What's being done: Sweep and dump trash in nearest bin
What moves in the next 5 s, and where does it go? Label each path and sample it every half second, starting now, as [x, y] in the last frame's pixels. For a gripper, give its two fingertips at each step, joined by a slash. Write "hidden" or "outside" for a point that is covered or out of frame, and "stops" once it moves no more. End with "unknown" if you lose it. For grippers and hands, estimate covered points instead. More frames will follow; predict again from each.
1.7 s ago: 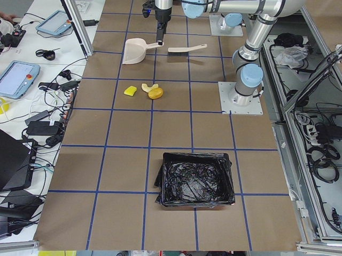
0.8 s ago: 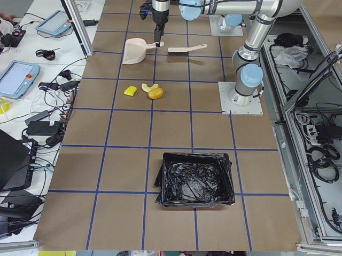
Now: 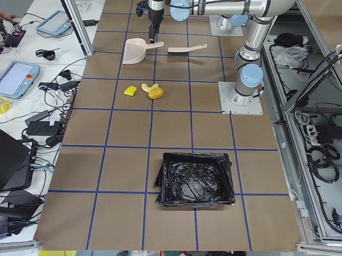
beige dustpan: [137, 51] [137, 51] [137, 51] [137, 51] [137, 51] [137, 49] [137, 47] [131, 46] [123, 47] [120, 57] [127, 79]
robot's left gripper: [152, 44]/[156, 34] [148, 44]/[152, 35] [149, 44]/[152, 35] [153, 46]/[155, 37] [155, 49]/[158, 41] [156, 49]/[158, 43] [157, 48]/[158, 45] [153, 44]/[154, 41] [141, 46]/[143, 43] [132, 56]/[134, 53] [132, 78]/[136, 76]
robot's right gripper: [189, 13]/[187, 6] [202, 35]/[199, 27] [202, 47]/[199, 39] [203, 51]/[200, 44] [203, 51]/[201, 45] [203, 52]/[202, 47] [203, 52]/[201, 47] [203, 51]/[201, 48] [202, 51]/[201, 48] [200, 49]/[200, 47] [198, 46]/[198, 44]

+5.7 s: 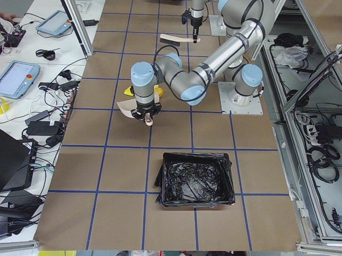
beige dustpan: [138, 108] [145, 117] [148, 116] stops
beige hand brush: [176, 40] [174, 39] [174, 38] [170, 40] [165, 42] [166, 52] [169, 62] [172, 71] [174, 77] [172, 79] [171, 82]
robot's left gripper: [145, 121]/[151, 119] [145, 133]/[151, 133] [146, 135]/[152, 135] [145, 132]/[151, 132] stops
robot's right gripper: [194, 44]/[195, 42] [192, 43]/[193, 41] [192, 43]/[192, 41] [192, 43]/[192, 40] [183, 46]/[184, 44] [181, 57]/[183, 55] [185, 75]/[187, 72] [191, 82]/[194, 80] [190, 89]/[192, 87] [189, 90]/[191, 88] [187, 93]/[189, 91]

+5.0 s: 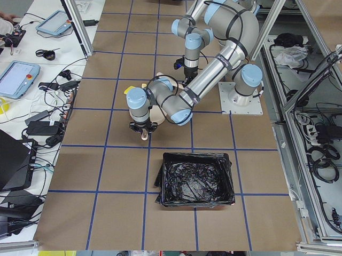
beige hand brush: [171, 82] [170, 87] [168, 92] [166, 93] [162, 89] [159, 86] [155, 83] [153, 81] [150, 80] [148, 80] [148, 84]
robot's right gripper: [187, 93]/[190, 91] [185, 96]/[188, 94] [186, 97]/[187, 95] [184, 101]/[184, 98] [184, 102]/[183, 99] [180, 94]/[180, 92] [173, 81]/[173, 78] [163, 75]/[164, 72] [162, 78]/[164, 76] [166, 83]/[168, 81] [167, 89]/[169, 87]

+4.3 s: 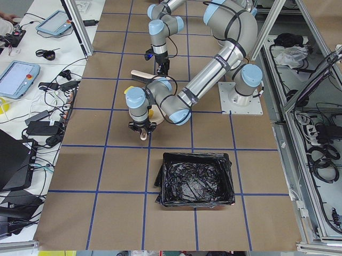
beige dustpan: [146, 114] [146, 114] [146, 114] [146, 114] [146, 114] [146, 114] [146, 114] [146, 112] [146, 111] [146, 109] [145, 96]
beige hand brush: [148, 78] [148, 82] [148, 86] [148, 91] [151, 93] [156, 94] [161, 95] [156, 85] [150, 74] [144, 64] [155, 51]
yellow and green sponge: [130, 91] [130, 91] [130, 93] [128, 99] hidden hidden hidden hidden hidden hidden [136, 81]
orange bread roll: [147, 114] [147, 114] [147, 114] [147, 114] [147, 114] [147, 115] [146, 116] [147, 115] [147, 113] [147, 112] [144, 99]
robot's left gripper: [142, 134]/[148, 134] [142, 134]/[148, 134] [142, 134]/[148, 134] [142, 134]/[148, 134] [142, 134]/[148, 134] [142, 134]/[148, 134] [142, 134]/[148, 134] [142, 134]/[148, 134] [142, 134]/[148, 134] [143, 130]/[149, 130] [145, 118]/[151, 117]
robot's right gripper: [164, 81]/[166, 79] [168, 87]/[170, 84] [165, 92]/[167, 90] [167, 93]/[167, 90] [170, 94]/[169, 92] [175, 97]/[174, 94] [179, 99]/[178, 96] [184, 99]/[182, 96] [174, 87]/[174, 85] [163, 66]/[163, 64] [174, 52]/[174, 50]

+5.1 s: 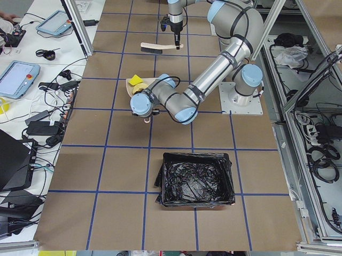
beige dustpan: [144, 92] [136, 81] [139, 89] [144, 100] [155, 114] [179, 134] [198, 149] [212, 157] [226, 165] [209, 158] [190, 150]
beige hand brush: [158, 48] [167, 47] [172, 48] [177, 50] [180, 52] stops
yellow and green sponge: [136, 81] [123, 76] [125, 86] [129, 98] [140, 114] [163, 139] [177, 157] [182, 167] [187, 178] stops
pale curved croissant: [140, 87] [131, 83] [134, 92] [139, 103] [151, 118] [174, 140] [187, 155] [188, 162] [189, 168] [188, 166] [186, 164]
orange bread roll: [143, 94] [136, 89] [141, 97] [146, 107] [159, 122] [184, 142] [199, 156] [199, 163] [200, 170] [205, 171] [211, 171]
robot's left gripper: [145, 115]/[150, 115] [142, 109]/[148, 108] [147, 113]/[152, 110] [152, 119]/[158, 116] [174, 141]/[179, 137] [205, 160]/[210, 154] [232, 170]/[236, 164] [249, 176]/[252, 169] [259, 177]/[262, 170] [258, 177]/[260, 169] [233, 169]/[238, 162]
robot's right gripper: [177, 50]/[177, 48] [186, 49]/[186, 47] [194, 52]/[194, 49] [197, 52]/[196, 49] [199, 51]/[198, 48] [199, 51]/[199, 49] [199, 51]/[199, 49] [199, 51]/[199, 48] [199, 51]/[199, 48] [197, 51]/[195, 42] [183, 34]/[182, 25]

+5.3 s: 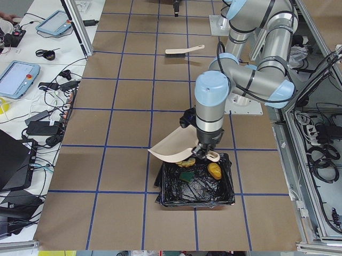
beige dustpan: [179, 146] [159, 118] [139, 90] [119, 62] [123, 54] [128, 49] [131, 49] [135, 50] [137, 50] stops
robot's left gripper: [205, 159]/[210, 154] [158, 123]/[164, 120] [140, 90]/[145, 87] [139, 64]/[142, 60] [145, 53]/[147, 49] [148, 49]/[150, 45] [152, 48]/[153, 45] [154, 49]/[155, 46] [156, 50]/[158, 47] stops
robot's right gripper: [176, 18]/[175, 10] outside outside outside stops

